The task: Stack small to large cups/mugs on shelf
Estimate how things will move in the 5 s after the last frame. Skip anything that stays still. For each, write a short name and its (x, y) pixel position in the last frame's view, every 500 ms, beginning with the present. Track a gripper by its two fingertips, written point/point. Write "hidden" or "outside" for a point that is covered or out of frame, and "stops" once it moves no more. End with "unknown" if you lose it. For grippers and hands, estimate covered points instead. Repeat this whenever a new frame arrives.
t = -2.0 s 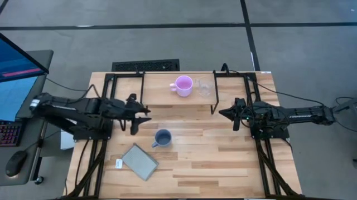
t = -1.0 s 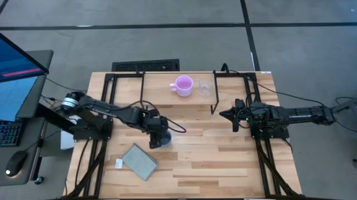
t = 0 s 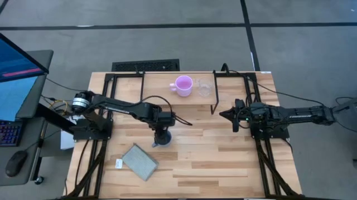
blue-gray mug: (162, 138) (162, 138) (163, 140) (161, 136) (158, 118) (155, 100) (153, 84) (155, 87) stops
robot's left gripper: (164, 128)/(165, 134) (165, 129)/(166, 133) (166, 131)/(166, 131) (163, 129)/(163, 130) (158, 109)/(158, 109) (154, 86)/(154, 86) (151, 75)/(152, 75) (154, 79)/(154, 80) stops

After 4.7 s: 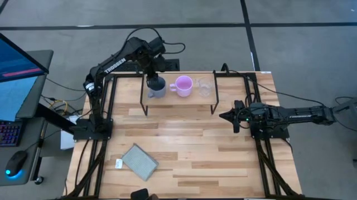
robot's left gripper: (155, 78)/(156, 81) (155, 76)/(156, 81) (155, 77)/(156, 82) (154, 75)/(155, 81) (154, 74)/(155, 81) (156, 65)/(157, 72) (143, 58)/(144, 65) (139, 75)/(141, 81) (139, 91)/(138, 97) (138, 96)/(138, 102) (138, 104)/(138, 105)

